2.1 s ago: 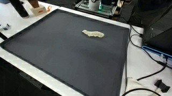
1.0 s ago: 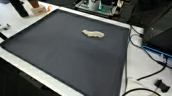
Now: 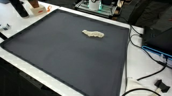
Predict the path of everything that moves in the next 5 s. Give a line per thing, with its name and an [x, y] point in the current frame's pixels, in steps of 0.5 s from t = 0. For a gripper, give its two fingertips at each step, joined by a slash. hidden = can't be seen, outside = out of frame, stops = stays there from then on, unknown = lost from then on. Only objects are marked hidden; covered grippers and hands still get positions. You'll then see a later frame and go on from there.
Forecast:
white dough scraper: hidden hidden hidden hidden [75, 0] [80, 7] [81, 14] [81, 17] [80, 18] [80, 19] [80, 20]
gripper: outside outside outside outside outside [80, 11]/[80, 11] [80, 17]/[80, 18] [79, 19]/[79, 19] stops

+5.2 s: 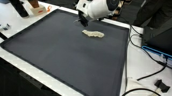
white dough scraper: [80, 20] [79, 20] [80, 20] [82, 20] [84, 20] [86, 20] [88, 19] [89, 19] [91, 20] [91, 21] [91, 22]
gripper: [78, 20]/[79, 21] [78, 20]/[78, 21] [78, 21]/[79, 21] [80, 21]/[80, 21] [83, 20]/[84, 20] [87, 17]/[87, 17] [87, 19]/[88, 19] [90, 21]/[90, 21] [92, 22]/[92, 22] stops

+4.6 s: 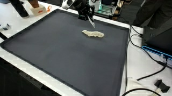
white dough scraper: [91, 21] [91, 22] [91, 21] [90, 20] [89, 20] [89, 17] [90, 11] [89, 8] [87, 6] stops
gripper: [92, 22]/[93, 22] [92, 23]/[92, 22] [92, 22]/[92, 22] [92, 22]/[92, 22] [91, 22]/[91, 22] [91, 20]/[91, 19] [91, 13]/[92, 13] [90, 10]/[91, 10] [88, 8]/[89, 9] [87, 7]/[87, 7] [87, 7]/[87, 7]

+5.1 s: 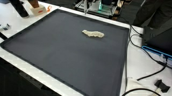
white dough scraper: [87, 6] [87, 15] [87, 22] [86, 26] [85, 29] [85, 30] [85, 31] [85, 31] [86, 29] [86, 29] [85, 30]
gripper: [87, 8]/[87, 8] [88, 18]/[88, 18] [88, 25]/[89, 25] [87, 28]/[87, 28] [86, 31]/[86, 31] [85, 33]/[86, 33] [85, 33]/[86, 33] [86, 32]/[86, 32] [86, 30]/[87, 30] [86, 30]/[87, 30] [86, 32]/[86, 32]

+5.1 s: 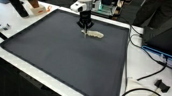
small white dough piece: [83, 31] [83, 33] [82, 35] [83, 35] [84, 35] [84, 35] [84, 35] [84, 35] [83, 36] stops
white dough scraper: [85, 31] [85, 33] [85, 36] [85, 37] [87, 32] [87, 30] [87, 31] [86, 32] [86, 35] [85, 37] [85, 36]
gripper: [86, 33]/[86, 33] [85, 36]/[85, 36] [85, 38]/[85, 38] [85, 38]/[85, 38] [87, 34]/[87, 34] [87, 30]/[87, 31] [86, 32]/[87, 32] [86, 34]/[87, 34] [86, 36]/[86, 36] [85, 38]/[86, 38] [86, 38]/[86, 38]

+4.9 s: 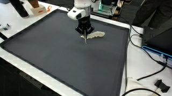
small white dough piece: [83, 37] [83, 36] [83, 35] [84, 34] [84, 33] [83, 32] stops
white dough scraper: [85, 37] [85, 35] [86, 33] [86, 31] [86, 30] [85, 28] [85, 26] [86, 23] [87, 19] [88, 14] [90, 11]
gripper: [85, 38]/[86, 38] [85, 36]/[86, 36] [86, 34]/[87, 34] [86, 33]/[86, 33] [86, 31]/[87, 31] [86, 30]/[86, 30] [85, 27]/[85, 27] [86, 26]/[87, 26] [87, 22]/[87, 23] [88, 16]/[89, 16] [87, 14]/[88, 14]

